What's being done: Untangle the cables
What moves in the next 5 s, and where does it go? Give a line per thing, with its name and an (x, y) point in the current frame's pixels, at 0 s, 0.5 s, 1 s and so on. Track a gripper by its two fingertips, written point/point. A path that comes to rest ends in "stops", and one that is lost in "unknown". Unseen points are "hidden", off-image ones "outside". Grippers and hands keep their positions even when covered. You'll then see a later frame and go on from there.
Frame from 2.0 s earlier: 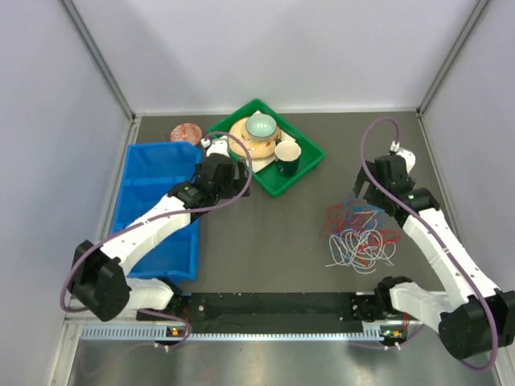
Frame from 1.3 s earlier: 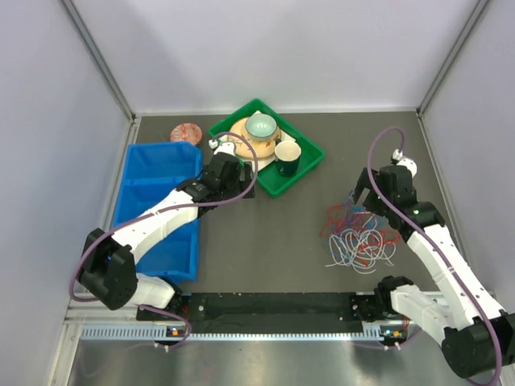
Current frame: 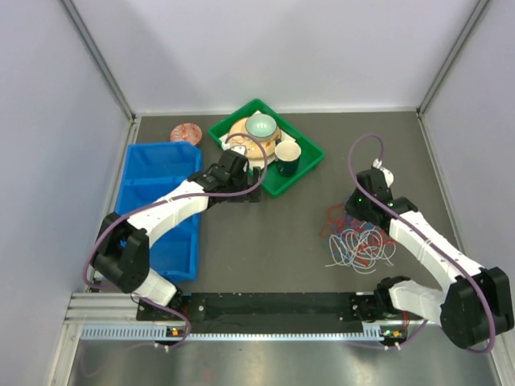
red cable: (354, 227) (368, 201) (362, 210) (359, 215) (359, 214) (360, 214) (387, 187) (439, 134) (362, 199) (352, 179) (339, 186)
red cable: (364, 236) (359, 211) (365, 214) (369, 214) (371, 212) (374, 213) (389, 197) (417, 163) (376, 228) stops
blue cable: (358, 223) (363, 200) (370, 213) (372, 214) (372, 212) (375, 212) (389, 195) (416, 159) (370, 233) stops
white cable: (360, 247) (349, 225) (343, 220) (343, 219) (344, 217) (344, 217) (360, 201) (393, 167) (355, 231) stops
robot's left gripper: (233, 197)/(259, 197) (228, 192)/(255, 192) (222, 188)/(249, 187) (225, 191)/(252, 190) (227, 192)/(253, 192) (226, 193)/(253, 192) (225, 193)/(252, 193) (222, 189)/(249, 189) (219, 188)/(247, 188) (216, 180)/(244, 179) (249, 176)/(273, 182)
robot's right gripper: (345, 208)/(346, 208) (390, 124)/(390, 124) (371, 120)/(371, 120) (350, 198)/(371, 205) (376, 202)/(385, 207) (368, 195)/(377, 200) (383, 180)/(383, 181) (455, 70)/(455, 70) (362, 192)/(362, 192) (359, 119)/(359, 119) (336, 144)/(336, 144)

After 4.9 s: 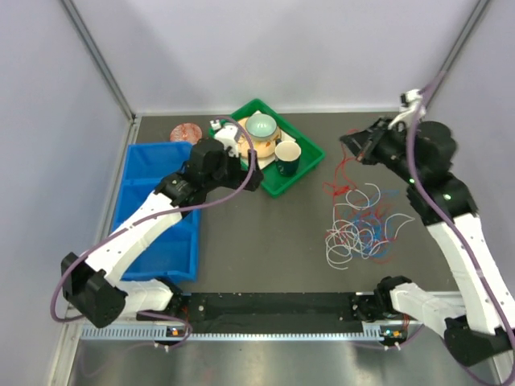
red cable: (340, 186) (338, 185) (337, 184) (338, 185) (329, 161) (298, 177) (277, 216) (274, 227) stops
white cable: (356, 231) (356, 231) (356, 231) (356, 231) (351, 233) (347, 235) stops
robot's left gripper: (238, 172)/(264, 177) (294, 209)/(312, 216) (316, 218)/(332, 226) (329, 209)/(329, 209) (315, 134)/(315, 134) (270, 154)/(270, 154) (248, 191)/(248, 191) (266, 215)/(267, 215) (267, 214)/(290, 227) (262, 210)/(287, 219) (268, 219)/(292, 225)
robot's right gripper: (341, 136)/(341, 136) (337, 147)/(337, 147) (338, 146)/(338, 146) (341, 145)/(341, 145) (340, 154)/(340, 154) (312, 167)/(312, 167) (277, 189)/(297, 194) (330, 184)/(352, 193) (328, 188)/(351, 197) stops

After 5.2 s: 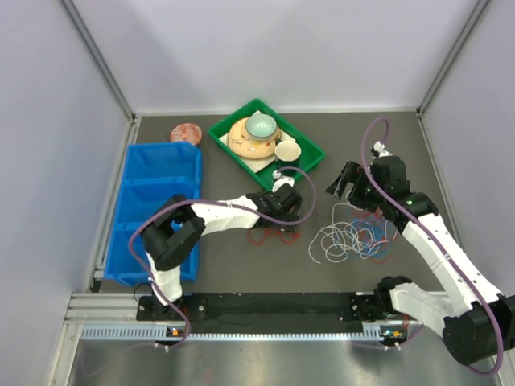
red cable: (274, 230) (278, 228) (281, 201) (212, 148) (186, 157) (180, 153) (174, 155) (172, 165) stops
robot's left gripper: (267, 221)/(291, 226) (279, 221)/(281, 222) (275, 190)/(275, 190) (201, 141)/(201, 141) (175, 150)/(175, 150) (168, 145)/(168, 145) (153, 155)/(167, 150) (154, 135)/(181, 126) (233, 160)/(260, 162) (297, 214)/(317, 228) (324, 219)/(341, 235)
robot's right gripper: (328, 190)/(351, 199) (327, 190)/(350, 199) (327, 191)/(350, 199) (323, 191)/(345, 199) (322, 192)/(344, 200) (321, 192)/(343, 200) (321, 194)/(342, 201) (323, 192)/(345, 200) (343, 200)/(368, 208) (354, 216)/(379, 228) (368, 214)/(390, 230)

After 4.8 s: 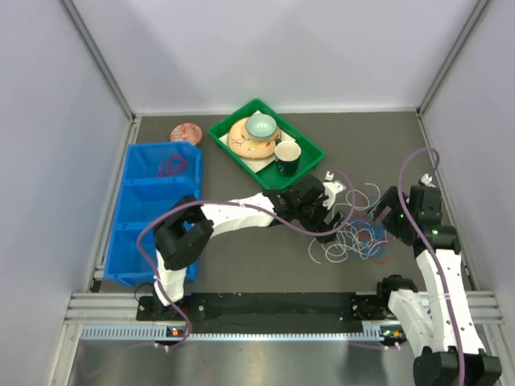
red cable: (373, 233) (373, 233) (370, 226) (366, 219) (373, 217) stops
blue cable: (369, 236) (369, 236) (364, 223) (359, 210) (365, 212) (362, 215) (359, 215) (355, 213) (354, 213) (353, 212) (362, 210)
white cable: (347, 236) (348, 236) (336, 211) (325, 186) (300, 172) (295, 180) (296, 187) (298, 193) (299, 195) (299, 194) (301, 187)
robot's left gripper: (317, 221)/(334, 238) (334, 228)/(334, 228) (332, 198)/(332, 198) (297, 139)/(297, 139) (241, 126)/(241, 126) (237, 121)/(237, 121) (269, 154)/(269, 154) (268, 149)/(268, 149) (268, 149)/(268, 149) (268, 149)/(268, 149) (243, 140)/(243, 140)
robot's right gripper: (369, 212)/(392, 229) (368, 217)/(389, 235) (369, 231)/(377, 241) (373, 224)/(373, 224) (411, 194)/(411, 194) (387, 210)/(396, 219) (349, 202)/(363, 207) (320, 208)/(327, 209) (307, 209)/(315, 209) (307, 210)/(307, 210) (346, 200)/(346, 200)

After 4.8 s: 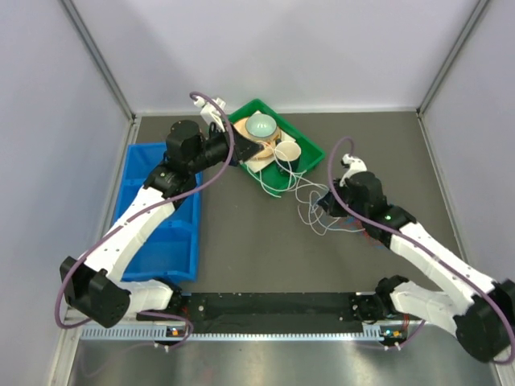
blue cable: (358, 212) (367, 207) (373, 205) (373, 213) stops
white cable: (301, 191) (300, 183) (296, 182) (284, 194) (278, 187) (279, 189) (280, 199) (282, 203) (282, 204) (282, 205) (282, 196)
robot's left gripper: (261, 145)/(261, 145) (217, 136)/(217, 136) (202, 136)/(202, 136) (201, 148)/(201, 148) (199, 123)/(199, 123) (208, 128)/(208, 128) (212, 141)/(212, 141) (210, 148)/(210, 148) (208, 151)/(208, 151) stops
robot's right gripper: (320, 201)/(320, 201) (372, 190)/(372, 190) (431, 169)/(431, 169) (429, 170)/(429, 171) (373, 206)/(381, 210) (365, 205)/(385, 216) (358, 206)/(377, 217) (350, 197)/(370, 207) (344, 194)/(362, 202) (337, 224)/(352, 228) (342, 207)/(342, 207)

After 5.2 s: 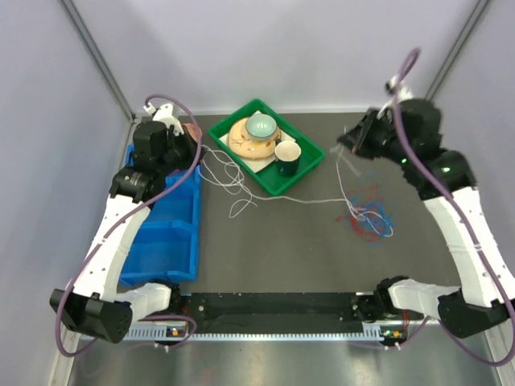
red cable: (363, 216) (358, 215) (360, 215) (360, 215) (360, 213) (360, 213) (360, 213) (360, 213) (355, 208) (360, 207) (363, 207)
blue cable: (371, 214) (364, 215) (364, 216) (362, 216) (362, 216) (362, 216) (362, 216) (362, 215) (360, 212) (365, 209) (368, 209)
white cable: (281, 188) (274, 191) (278, 206) (296, 221) (305, 227) (303, 241) (303, 243) (303, 243) (297, 231) (269, 228) (270, 230)
robot's left gripper: (205, 150)/(205, 150) (207, 148)/(207, 148) (221, 153)/(221, 153) (282, 202)/(282, 202) (306, 215)/(312, 221) (312, 217)/(324, 234) (315, 228)/(324, 241) (313, 229)/(313, 229) (303, 198)/(303, 198) (264, 165)/(264, 165) (265, 202)/(272, 206)
robot's right gripper: (339, 139)/(339, 139) (313, 128)/(313, 128) (296, 209)/(320, 209) (337, 217)/(358, 228) (349, 230)/(368, 246) (358, 223)/(377, 240) (362, 219)/(381, 236) (361, 217)/(380, 234) (367, 224)/(367, 224) (392, 196)/(392, 196) (397, 198)/(397, 198)

